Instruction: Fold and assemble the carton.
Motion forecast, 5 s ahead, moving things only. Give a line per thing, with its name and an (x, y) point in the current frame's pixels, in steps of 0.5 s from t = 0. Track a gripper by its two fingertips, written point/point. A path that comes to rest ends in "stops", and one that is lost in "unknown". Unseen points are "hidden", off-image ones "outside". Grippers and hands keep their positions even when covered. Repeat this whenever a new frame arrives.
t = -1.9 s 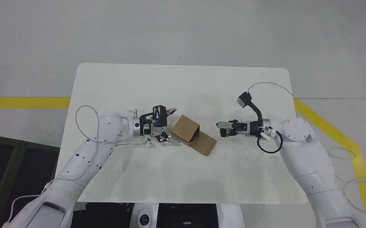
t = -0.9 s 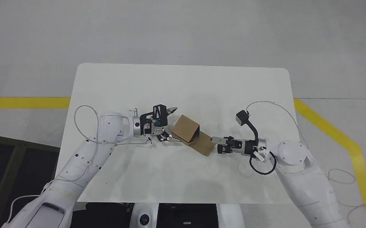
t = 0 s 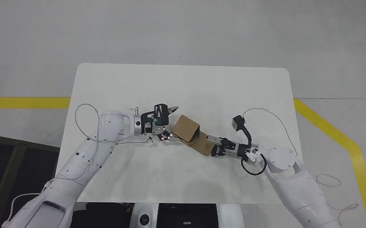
brown cardboard carton: (192, 134) (188, 128) (187, 127) (186, 126) (183, 126) (181, 126) (180, 126) stops
robot's left gripper: (178, 106)/(181, 141) (177, 107)/(180, 142) (173, 106)/(177, 141) (170, 109)/(174, 143) (173, 108)/(177, 142) stops
robot's right gripper: (207, 137)/(209, 148) (211, 116)/(210, 128) (212, 122)/(211, 132) (210, 121)/(208, 132) (206, 118)/(202, 130) (205, 114)/(196, 126) (197, 115)/(191, 126) (191, 119)/(189, 125) (188, 125)/(189, 129) (187, 129)/(189, 131) (188, 131)/(189, 132)

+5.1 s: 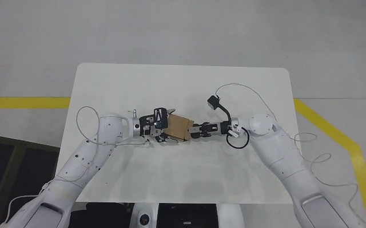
robot's left gripper: (174, 109)/(177, 143) (174, 109)/(177, 143) (175, 110)/(178, 144) (175, 110)/(178, 144) (175, 110)/(178, 144) (175, 110)/(178, 144) (175, 110)/(178, 144) (171, 110)/(174, 144) (149, 89)/(160, 123) (127, 70)/(150, 95) (119, 60)/(143, 84)
robot's right gripper: (188, 130)/(189, 131) (188, 131)/(189, 131) (185, 129)/(187, 129) (188, 128)/(190, 129) (192, 131)/(192, 131) (189, 134)/(189, 134) (186, 133)/(186, 133) (189, 130)/(191, 131) (203, 116)/(204, 116) (226, 99)/(230, 90) (248, 77)/(261, 68)

